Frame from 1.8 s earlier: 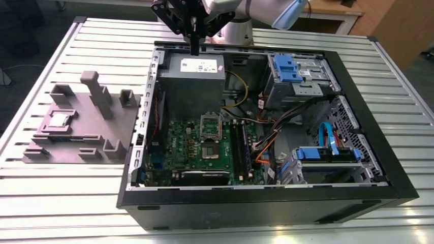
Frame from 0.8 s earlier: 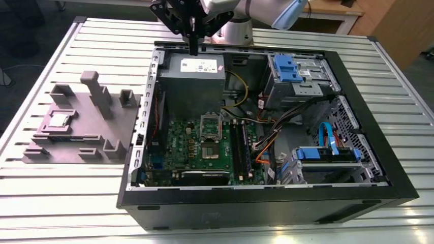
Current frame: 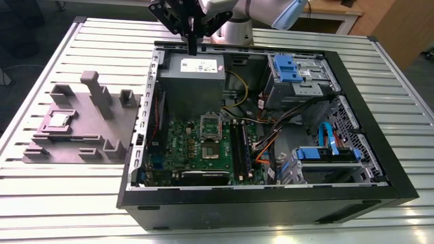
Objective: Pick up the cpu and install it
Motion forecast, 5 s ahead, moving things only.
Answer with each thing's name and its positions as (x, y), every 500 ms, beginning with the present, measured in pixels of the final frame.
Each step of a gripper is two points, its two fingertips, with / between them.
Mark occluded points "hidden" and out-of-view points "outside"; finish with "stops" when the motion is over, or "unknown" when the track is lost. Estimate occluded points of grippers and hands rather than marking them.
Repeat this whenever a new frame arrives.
gripper: (194, 54)/(194, 54) (193, 54)/(193, 54) (192, 54)/(192, 54) (191, 54)/(191, 54) (191, 54)/(190, 54) (190, 54)/(190, 54) (189, 54)/(189, 54) (188, 54)/(188, 54) (187, 54)/(187, 54) stops

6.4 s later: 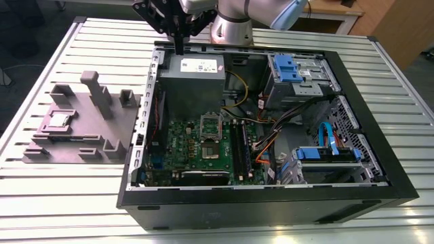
gripper: (181, 54)/(181, 54) (181, 54)/(180, 54) (180, 54)/(180, 54) (178, 54)/(178, 54) (175, 54)/(175, 54) (174, 54)/(174, 54) (172, 54)/(172, 54) stops

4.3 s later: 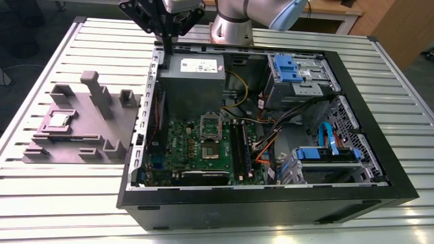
gripper: (170, 54)/(170, 54) (169, 54)/(169, 54) (168, 54)/(168, 54) (167, 54)/(167, 54) (166, 54)/(166, 54) (165, 54)/(165, 54) (164, 54)/(164, 54) (163, 54)/(163, 54) stops

